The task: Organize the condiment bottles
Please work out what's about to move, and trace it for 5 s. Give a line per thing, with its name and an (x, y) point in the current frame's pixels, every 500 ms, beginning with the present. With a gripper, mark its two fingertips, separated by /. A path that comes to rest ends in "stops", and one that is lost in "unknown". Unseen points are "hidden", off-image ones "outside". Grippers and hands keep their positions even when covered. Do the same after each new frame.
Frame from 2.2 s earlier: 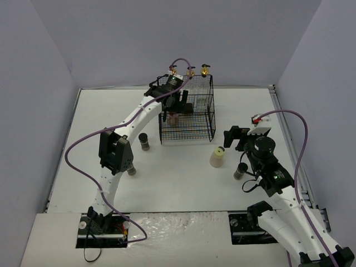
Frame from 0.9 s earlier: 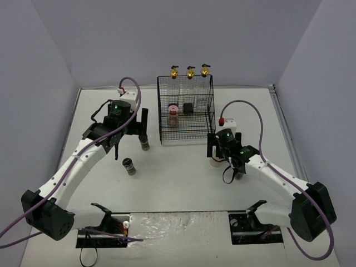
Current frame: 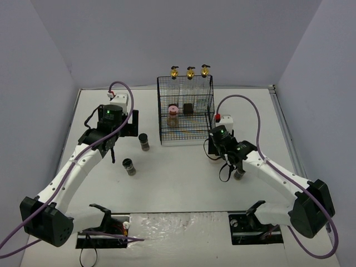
yellow-capped bottle: (215, 153) (199, 106) (198, 110) (196, 114) stops
robot's left gripper: (114, 124)/(135, 126) (110, 124)/(131, 125) (107, 124)/(128, 125) (107, 124)/(128, 125) (107, 124)/(128, 125) (107, 124)/(128, 125) (113, 126)/(133, 127) stops
robot's right gripper: (212, 146)/(220, 146) (197, 100)/(206, 98) (194, 97)/(201, 95) (191, 104)/(198, 102) (190, 107)/(198, 106) (190, 105)/(203, 103) (201, 111)/(218, 109) (221, 141)/(240, 143) (230, 155)/(250, 162) (234, 160)/(249, 166) (235, 162)/(241, 165)

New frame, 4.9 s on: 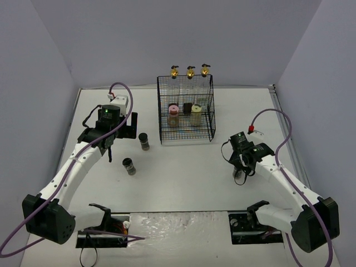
black-capped spice jar: (239, 170) (227, 151) (213, 129) (203, 120) (200, 123) stops
black-capped spice jar: (129, 166) (129, 166) (129, 166) (129, 166) (129, 166) (129, 166) (129, 166) (129, 166) (130, 166) (146, 147) (164, 133)
robot's left gripper: (114, 127)/(134, 130) (113, 127)/(134, 130) (113, 128)/(133, 130) (112, 128)/(133, 130) (112, 128)/(133, 130) (112, 128)/(133, 130) (112, 130)/(133, 133) (119, 156)/(138, 158) (127, 165)/(139, 166) (142, 150)/(149, 151) (170, 118)/(177, 119)
robot's right gripper: (235, 162)/(242, 165) (223, 125)/(230, 126) (206, 109)/(213, 109) (198, 115)/(205, 115) (195, 118)/(202, 118) (188, 115)/(205, 113) (177, 122)/(194, 116) (189, 125)/(209, 119) (199, 130)/(219, 125) (204, 131)/(225, 127) (215, 132)/(237, 131)

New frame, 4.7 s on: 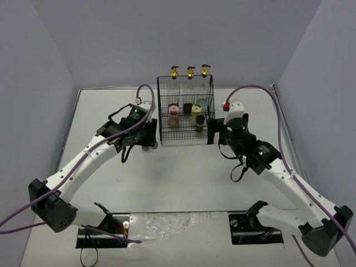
black-capped spice jar: (152, 140) (176, 127) (189, 122) stops
black-capped spice jar: (144, 142) (144, 142) (144, 142) (144, 142) (144, 142) (144, 142) (144, 142) (144, 142) (150, 138) (165, 126) (172, 123)
robot's left gripper: (148, 140)/(155, 141) (175, 115)/(182, 116) (188, 121)/(194, 122) (188, 124)/(195, 125) (183, 123)/(198, 126) (159, 122)/(178, 127) (135, 133)/(152, 136) (140, 137)/(150, 138) (142, 137)/(148, 138) (161, 120)/(168, 122) (169, 118)/(175, 119)
robot's right gripper: (209, 131)/(230, 128) (216, 135)/(237, 133) (218, 138)/(239, 138) (218, 141)/(239, 140) stops

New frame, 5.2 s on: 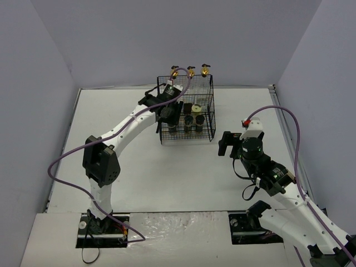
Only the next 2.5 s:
robot's left gripper: (170, 121)/(176, 122) (171, 123)/(177, 124) (166, 124)/(180, 127) (137, 118)/(158, 120) (89, 141)/(113, 138) (83, 142)/(105, 135)
robot's right gripper: (220, 142)/(241, 141) (220, 141)/(241, 141) (221, 141)/(242, 141) (231, 136)/(253, 137) (247, 134)/(271, 135) (248, 134)/(273, 136)

